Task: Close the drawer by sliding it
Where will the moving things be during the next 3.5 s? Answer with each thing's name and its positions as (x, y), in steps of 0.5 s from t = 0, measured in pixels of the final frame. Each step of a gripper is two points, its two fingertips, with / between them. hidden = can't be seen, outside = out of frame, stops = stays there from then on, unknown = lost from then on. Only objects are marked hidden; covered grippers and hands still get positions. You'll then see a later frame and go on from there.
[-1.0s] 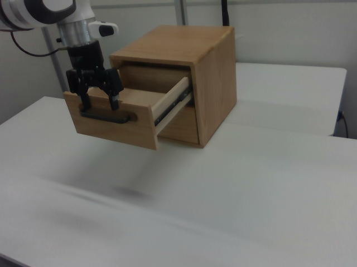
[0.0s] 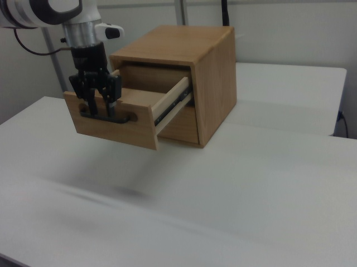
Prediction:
wooden drawer with black handle: (131, 107) (131, 107) (132, 107) (138, 100) (149, 90) (156, 83) (164, 75) (168, 71)
gripper: (114, 115)/(95, 113) (98, 117)/(97, 117) (92, 123)/(92, 123) (103, 119)/(103, 119) (122, 107)/(122, 107) (135, 98)/(135, 98) (146, 90)/(146, 90) (147, 90)/(147, 89)

